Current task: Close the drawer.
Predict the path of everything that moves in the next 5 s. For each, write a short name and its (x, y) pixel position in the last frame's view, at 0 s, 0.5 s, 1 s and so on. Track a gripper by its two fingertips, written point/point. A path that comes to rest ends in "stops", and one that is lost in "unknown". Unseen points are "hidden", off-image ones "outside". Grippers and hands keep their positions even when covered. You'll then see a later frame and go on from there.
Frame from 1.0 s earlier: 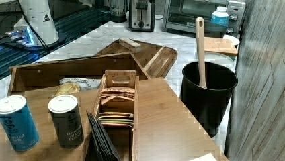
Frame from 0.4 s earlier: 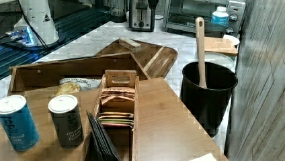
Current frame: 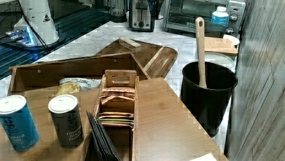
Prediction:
wooden drawer: (78, 80) (78, 80) (78, 80) (78, 80) (78, 80) (78, 80) (78, 82) (79, 87) (79, 92) (79, 97) hidden
black robot gripper: (157, 19)/(144, 4) (142, 32)/(125, 14) (126, 43)/(106, 22) (109, 49)/(88, 27) (92, 56)/(69, 32) (77, 61)/(52, 37) (75, 64)/(46, 43) (78, 68)/(45, 48) (80, 72)/(43, 54) (83, 79)/(43, 62) (87, 92)/(44, 74)

